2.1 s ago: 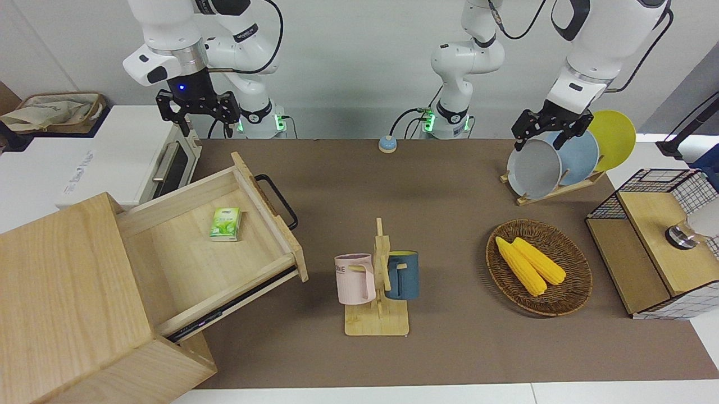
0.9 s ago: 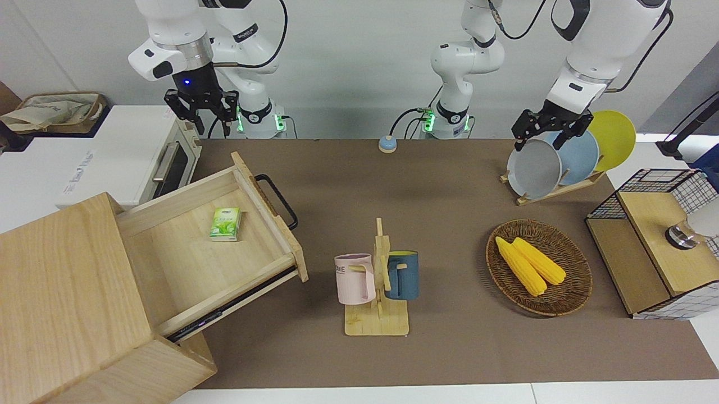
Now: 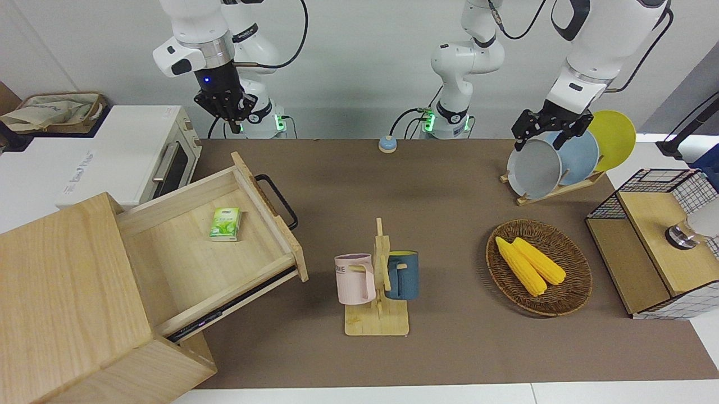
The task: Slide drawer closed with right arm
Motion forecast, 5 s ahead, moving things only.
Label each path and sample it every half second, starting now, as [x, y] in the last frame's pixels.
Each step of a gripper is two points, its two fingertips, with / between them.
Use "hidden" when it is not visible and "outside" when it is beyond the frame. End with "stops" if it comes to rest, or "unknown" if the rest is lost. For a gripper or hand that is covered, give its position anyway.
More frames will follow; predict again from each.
robot's right gripper: [239, 131]/[239, 131] [269, 125]/[269, 125] [297, 125]/[298, 125] [315, 147]/[316, 147] [320, 153]/[320, 153] [319, 168]/[319, 168] [313, 178]/[314, 178] [300, 185]/[300, 185] [287, 195]/[287, 195] [285, 201]/[285, 201] [286, 203]/[286, 203]

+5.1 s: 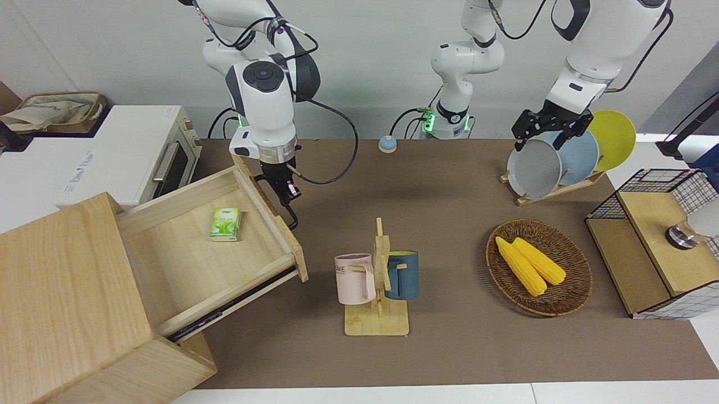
wooden drawer with black handle: [209, 247] [201, 251] [193, 254] [179, 262] [163, 270] [146, 279] [127, 289] [109, 298] [99, 304] [88, 309] [83, 312]
small green box: [225, 224] [217, 228] [210, 231] [195, 238] [179, 246] [161, 255] [142, 264] [126, 272] hidden hidden hidden
robot's right gripper: [286, 203]/[287, 204] [288, 209]/[288, 209] [282, 217]/[282, 218] [267, 229]/[267, 229] [251, 236]/[251, 236] [231, 247]/[231, 247] [214, 256]/[214, 256] [194, 262]/[194, 262] [180, 268]/[180, 268] [180, 268]/[180, 269] [195, 251]/[195, 251]

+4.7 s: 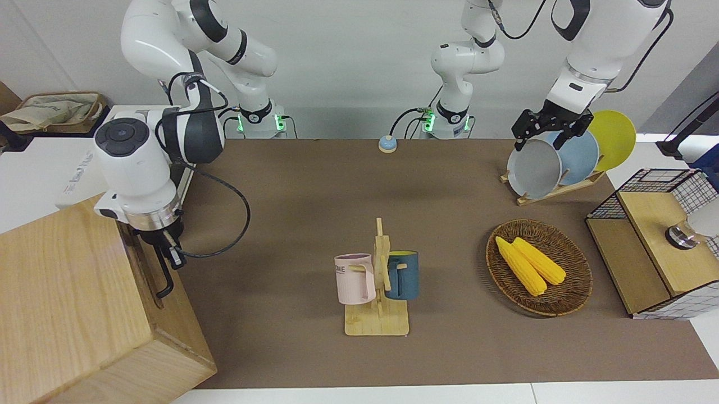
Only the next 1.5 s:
robot's right gripper: [179, 266]/[179, 266] [211, 232]/[212, 233] [201, 189]/[226, 195] [184, 166]/[225, 165]

